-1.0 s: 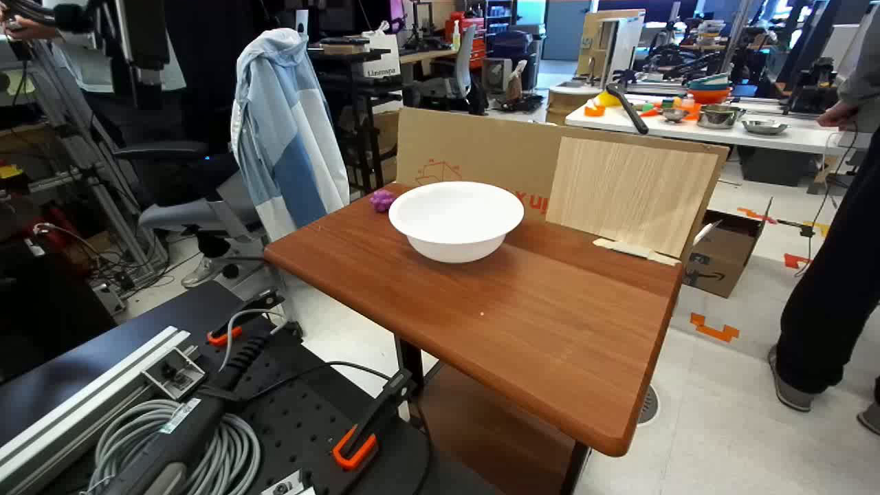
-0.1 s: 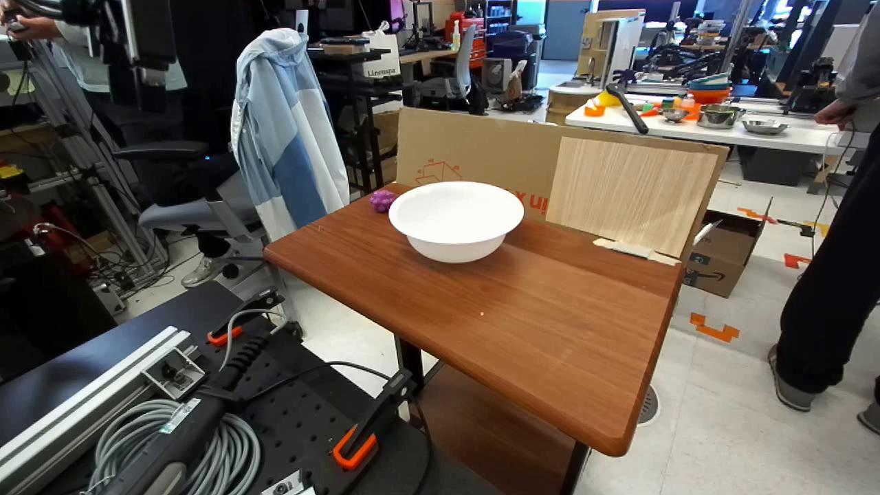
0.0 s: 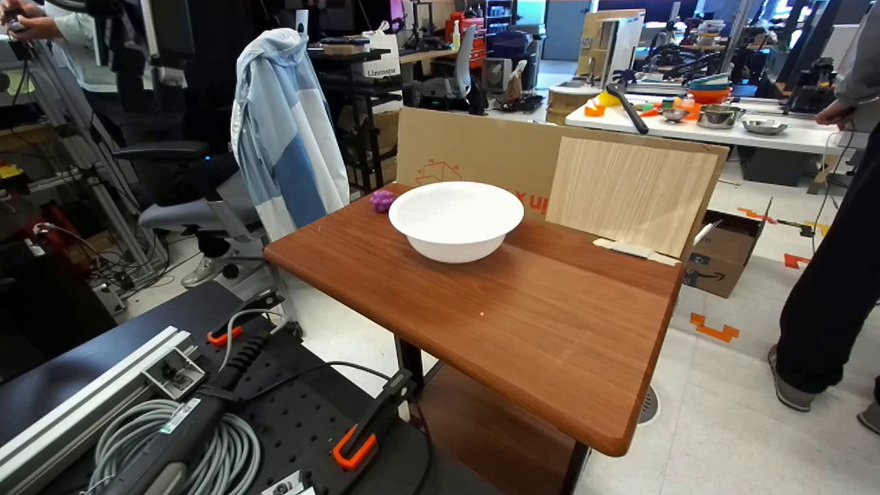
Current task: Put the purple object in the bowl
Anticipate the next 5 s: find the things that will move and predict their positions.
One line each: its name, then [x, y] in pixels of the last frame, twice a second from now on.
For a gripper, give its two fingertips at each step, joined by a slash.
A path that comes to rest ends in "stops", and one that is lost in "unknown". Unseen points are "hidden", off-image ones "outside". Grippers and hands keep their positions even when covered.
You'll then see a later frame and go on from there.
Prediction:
gripper: [172, 111]/[138, 112] [271, 87]/[210, 98] [312, 90]/[256, 100] [358, 111]/[308, 121] [365, 98]/[317, 109] [387, 109]/[344, 114] [405, 132]/[364, 128] [404, 160]/[364, 152] [404, 182]/[366, 170] [405, 188]/[369, 175] [393, 193]/[358, 181]

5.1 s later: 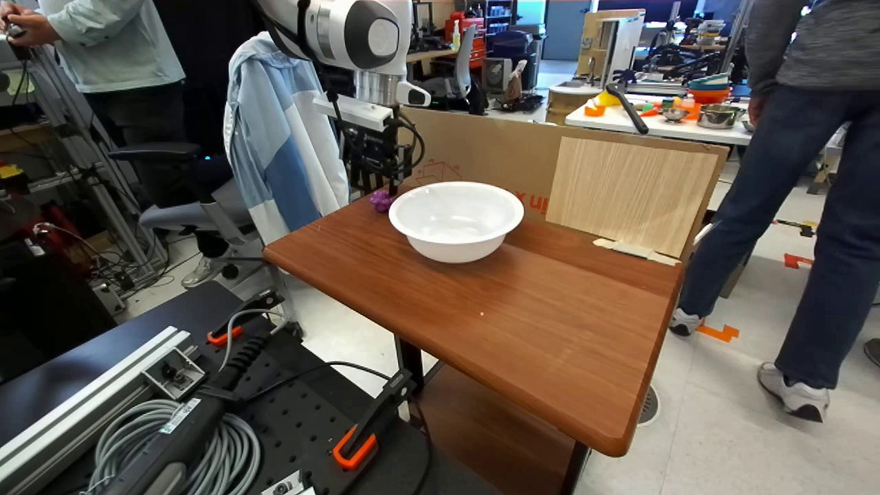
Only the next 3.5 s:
purple toy grapes: [382, 201] [383, 201] [389, 201] [391, 184] [406, 153] [439, 182] [443, 219] [439, 225]
gripper: [392, 194]/[357, 182] [402, 202]/[370, 190] [402, 203]/[387, 197] [403, 190]/[388, 184] [418, 154]/[402, 149] [458, 188]/[442, 180] [458, 213]/[437, 201] [444, 194]/[407, 175]

